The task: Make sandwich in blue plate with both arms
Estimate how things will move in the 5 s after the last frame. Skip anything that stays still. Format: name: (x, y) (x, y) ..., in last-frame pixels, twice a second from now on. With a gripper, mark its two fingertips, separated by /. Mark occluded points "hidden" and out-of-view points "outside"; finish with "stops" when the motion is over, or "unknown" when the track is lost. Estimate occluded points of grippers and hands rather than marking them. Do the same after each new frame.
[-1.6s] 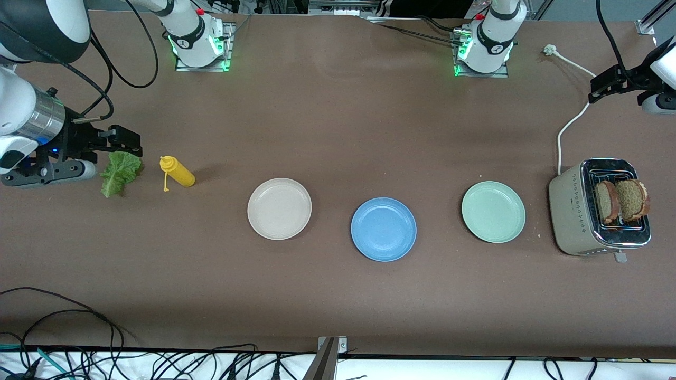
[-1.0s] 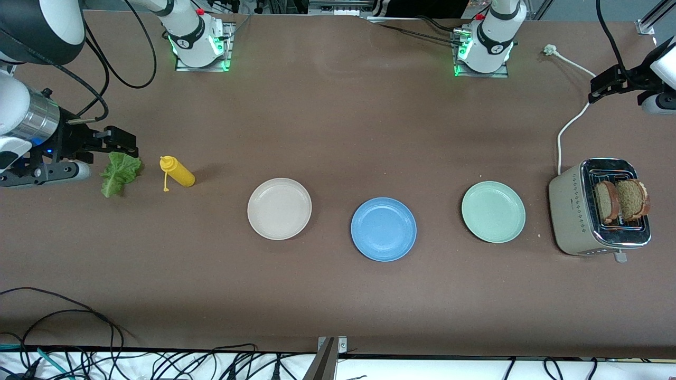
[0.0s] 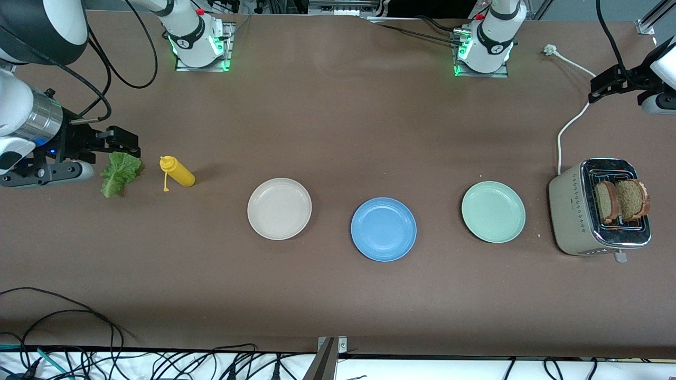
bread slice: (602, 202) (602, 202) (602, 202) (602, 202) (602, 202) (602, 202) (602, 202) (602, 202) (602, 201) (605, 195) (611, 182)
robot's left gripper: (591, 100)/(636, 102) (591, 100)/(636, 102) (589, 101)/(635, 103) (602, 120)/(645, 119) (613, 144)/(652, 140) (610, 171)/(649, 168) (598, 190)/(634, 187) (589, 192)/(622, 189) (595, 190)/(605, 189) (602, 184)/(608, 184) (615, 162)/(619, 161)
robot's right gripper: (95, 159)/(137, 154) (95, 159)/(137, 154) (95, 159)/(137, 154) (96, 160)/(137, 154) (97, 159)/(138, 153) (97, 156)/(138, 150) (89, 157)/(131, 152) (86, 157)/(128, 153) stops

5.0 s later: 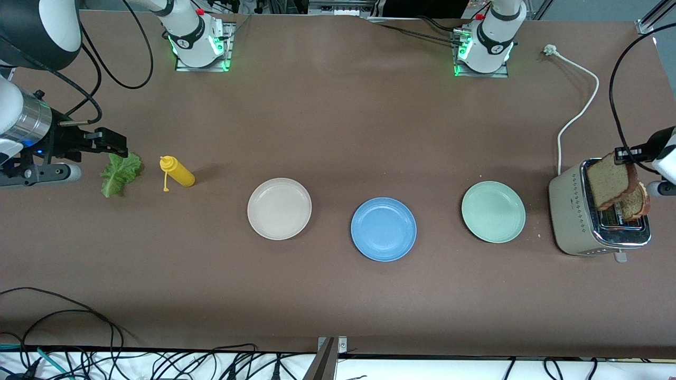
bread slice: (612, 180) (594, 177) (525, 189) (448, 209) (405, 215) (390, 218) (375, 220) (379, 222) stops
robot's left gripper: (616, 160)/(620, 160) (615, 154)/(619, 154) (528, 166)/(531, 167) (448, 190)/(451, 191) (396, 197)/(398, 197) (386, 200)/(388, 200) (382, 204)/(384, 205) (389, 209)/(392, 210) (416, 218)/(431, 223) (459, 218)/(477, 224) (520, 200)/(544, 210)
robot's right gripper: (81, 158)/(124, 154) (78, 158)/(121, 154) (78, 158)/(121, 155) (78, 159)/(121, 155) (78, 159)/(120, 155) (78, 159)/(120, 155) (79, 159)/(122, 155) (81, 160)/(123, 154) (67, 169)/(110, 160) (60, 192)/(94, 179) (77, 189)/(103, 175)

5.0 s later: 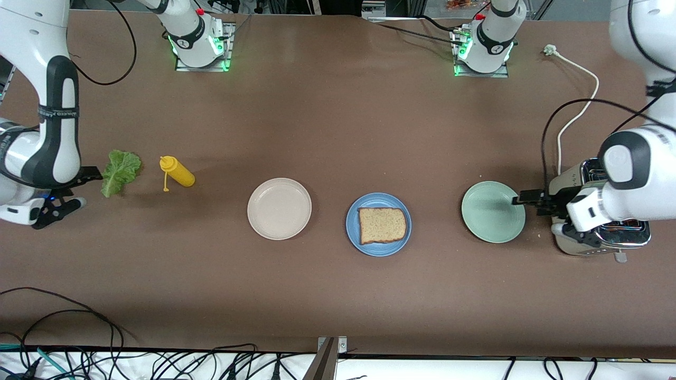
green lettuce leaf: (120, 172) (120, 172) (120, 172) (120, 173) (120, 176) (120, 181) (110, 182) (114, 179) (183, 187) (276, 200) (349, 210)
robot's left gripper: (514, 202)/(538, 212) (569, 178)/(601, 189) (601, 146)/(641, 152) (608, 139)/(651, 141) (609, 133)/(654, 135) (592, 133)/(637, 137) (583, 134)/(627, 130) (590, 134)/(634, 129) (593, 134)/(637, 129) stops
robot's right gripper: (72, 191)/(99, 176) (97, 175)/(120, 162) (99, 178)/(120, 162) (103, 174)/(118, 163) (111, 169)/(113, 167) (111, 173)/(113, 172) (102, 175)/(104, 174) (92, 169)/(94, 167) (172, 171)/(174, 170) (285, 186)/(287, 185) (352, 202)/(354, 201)

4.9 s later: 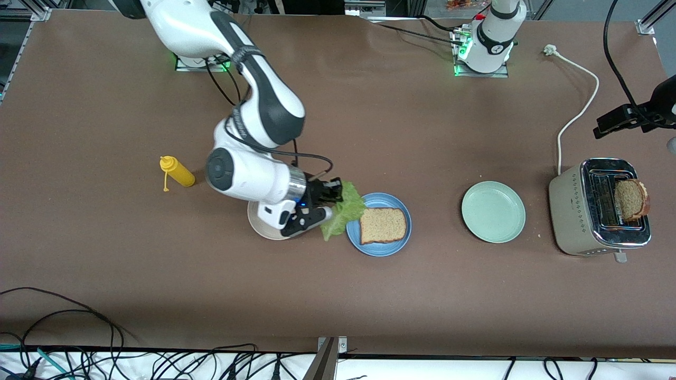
green lettuce leaf: (342, 209) (368, 213) (370, 218) (372, 217) (375, 221) (377, 224) stops
robot's right gripper: (338, 199)/(340, 198) (368, 203)/(370, 203) (370, 212)/(372, 212) (374, 211)/(376, 211) (372, 213)/(376, 214) (361, 210)/(382, 213) (338, 203)/(363, 207) (260, 181)/(292, 179) (182, 178)/(216, 168) (141, 185)/(170, 168) (132, 191)/(154, 168)

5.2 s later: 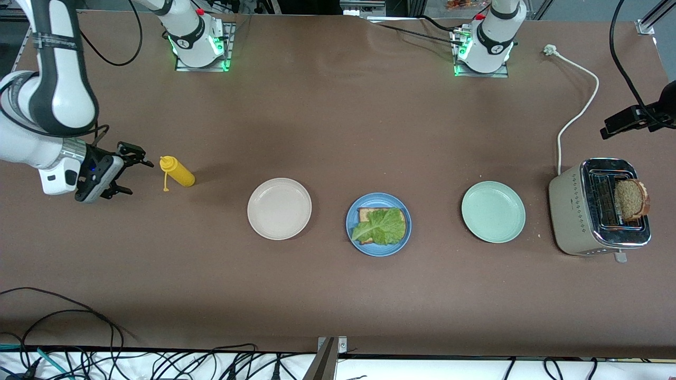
robot's right gripper: (131, 191)/(150, 165) (132, 178)/(143, 149) (131, 172)/(138, 141) (134, 165)/(137, 134) (148, 167)/(148, 136) (154, 170)/(154, 140) (161, 173)/(162, 145) (167, 176)/(168, 149) (174, 177)/(174, 150) (184, 176)/(184, 155) (183, 176)/(183, 171)

